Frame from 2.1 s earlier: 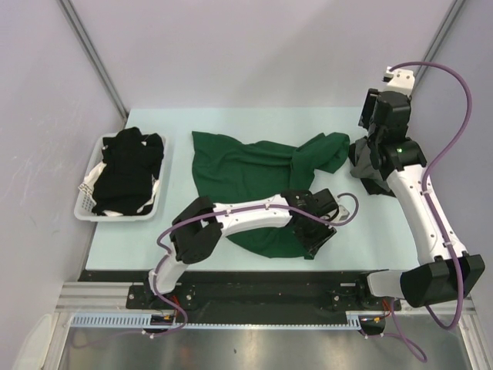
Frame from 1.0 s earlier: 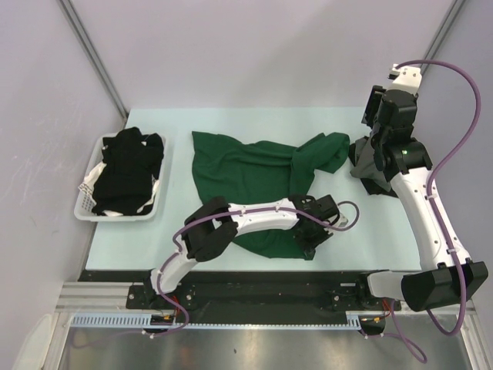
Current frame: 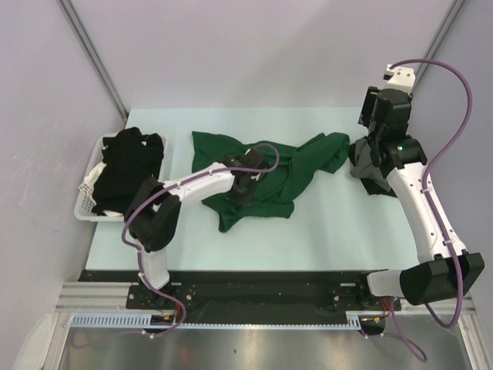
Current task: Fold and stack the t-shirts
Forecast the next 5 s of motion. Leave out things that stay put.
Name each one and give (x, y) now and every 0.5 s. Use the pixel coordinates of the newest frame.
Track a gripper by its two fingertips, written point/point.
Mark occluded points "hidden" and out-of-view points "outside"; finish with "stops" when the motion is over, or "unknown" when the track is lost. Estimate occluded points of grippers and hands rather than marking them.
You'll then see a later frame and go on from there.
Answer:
robot's left gripper: (240, 205)/(240, 205) (246, 184)/(249, 185) (241, 183)/(250, 186) (238, 195)/(247, 197) (245, 192)/(253, 194) (246, 192)/(255, 195) (251, 189)/(257, 191) (253, 191)/(253, 191) (252, 172)/(252, 172) (249, 179)/(256, 182) (244, 186)/(252, 189)

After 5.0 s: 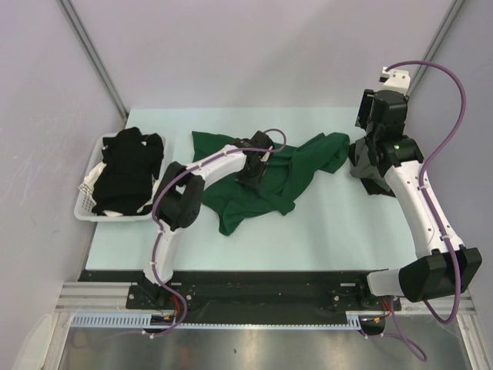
green t-shirt: (259, 172) (259, 172) (259, 172) (259, 172) (259, 172) (259, 172) (259, 170) (254, 167) (250, 164) (245, 166) (248, 172)
robot's left gripper: (245, 186)/(252, 189) (244, 184)/(252, 187) (247, 183)/(255, 186) (252, 183)/(259, 185) (256, 184)/(260, 185) (258, 183)/(258, 183) (252, 169)/(252, 169) (218, 141)/(218, 141) (178, 142)/(178, 142) (173, 152)/(173, 152) (192, 193)/(192, 193)
robot's right gripper: (368, 111)/(387, 114) (368, 111)/(387, 114) (366, 113)/(385, 116) (365, 113)/(384, 116) (365, 113)/(384, 116) (365, 113)/(384, 116) (362, 115)/(380, 118) (348, 126)/(365, 128) (347, 131)/(363, 133) (343, 128)/(357, 131) (334, 133)/(347, 136)

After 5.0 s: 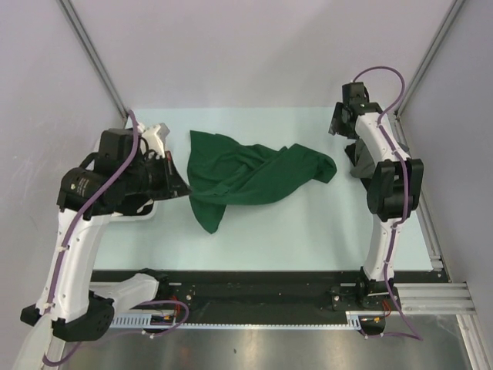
green t-shirt: (248, 172) (250, 176) (250, 177) (250, 177) (250, 177) (250, 177) (250, 177) (251, 177) (251, 177) (259, 166) (271, 149)
robot's left gripper: (191, 190)/(191, 190) (197, 218)/(197, 218) (201, 210)/(201, 210) (202, 209)/(202, 209) (204, 208)/(204, 208) (204, 208)/(204, 208) (206, 206)/(206, 206) (208, 205)/(208, 205) (208, 205)/(208, 205) (208, 204)/(208, 204) (202, 147)/(202, 147)
robot's right gripper: (335, 134)/(348, 137) (308, 126)/(321, 128) (279, 141)/(291, 142) (280, 150)/(291, 151) (280, 149)/(289, 150) (275, 147)/(284, 147) (278, 148)/(287, 148) (281, 147)/(289, 147) (276, 150)/(282, 150) (281, 150)/(281, 150) (322, 94)/(322, 94)

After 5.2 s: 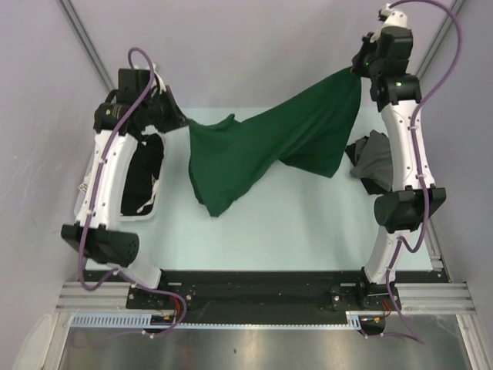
green t-shirt: (276, 143) (272, 123) (268, 123) (265, 113) (253, 101) (245, 128) (262, 158) (274, 159) (271, 154) (271, 164) (270, 165)
robot's left gripper: (190, 122)/(190, 122) (178, 83)/(178, 83) (164, 39)/(164, 39) (181, 62)/(181, 62) (101, 26)/(101, 26) (101, 107)/(101, 107) (102, 77)/(102, 77) (180, 69)/(180, 69) (172, 84)/(175, 83) (177, 93)/(181, 92) (204, 140)/(209, 140)
robot's right gripper: (354, 60)/(354, 60) (366, 64)/(366, 64) (356, 46)/(356, 46) (356, 43)/(356, 43) (391, 11)/(391, 11) (410, 70)/(410, 70) (406, 53)/(406, 53) (363, 73)/(363, 73) (354, 77)/(354, 77) (350, 77)/(360, 78) (338, 78)/(351, 79)

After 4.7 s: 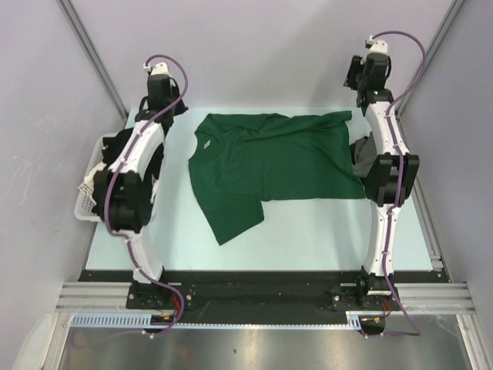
green t-shirt: (270, 165) (270, 165) (270, 165) (270, 165) (270, 165) (270, 165) (270, 165) (270, 167) (266, 174) (262, 182) (260, 184)
robot's left gripper: (179, 103)/(182, 102) (217, 169)/(221, 169) (210, 214)/(220, 212) (211, 231)/(222, 229) (210, 241)/(222, 240) (214, 242)/(224, 241) (220, 239)/(224, 239) (219, 241)/(219, 241) (199, 245)/(199, 245) (186, 256)/(186, 256) (186, 251)/(186, 251)
robot's right gripper: (348, 76)/(359, 77) (331, 86)/(345, 87) (353, 89)/(369, 90) (351, 95)/(367, 96) (350, 96)/(367, 97) (350, 97)/(366, 97) (348, 96)/(365, 96) (347, 96)/(364, 96) (347, 115)/(363, 116) (341, 170)/(356, 173) (344, 203)/(358, 207)

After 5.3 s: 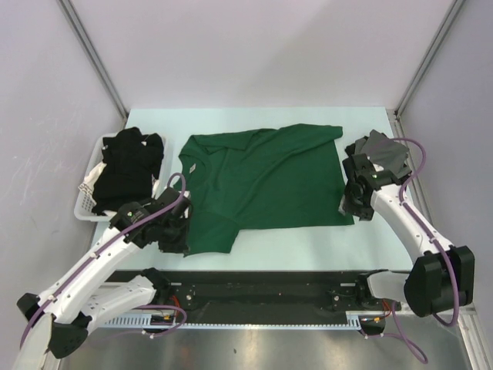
green t-shirt: (260, 184) (260, 184) (260, 183) (260, 183) (260, 183) (260, 183) (260, 183) (260, 183) (260, 181) (259, 177) (258, 173)
robot's left gripper: (186, 251)/(186, 251) (187, 248)/(187, 248) (188, 249)/(188, 249) (190, 248)/(190, 248) (190, 248)/(190, 248) (192, 246)/(192, 246) (192, 245)/(192, 245) (192, 238)/(192, 238) (189, 233)/(189, 233) (183, 226)/(183, 226) (180, 204)/(180, 204)
robot's right gripper: (346, 213)/(360, 218) (348, 220)/(361, 224) (347, 222)/(360, 227) (346, 219)/(357, 224) (348, 219)/(359, 224) (348, 220)/(358, 224) (349, 221)/(352, 223) (353, 219)/(353, 219) (356, 208)/(356, 208) (360, 196)/(360, 196) (358, 179)/(358, 179)

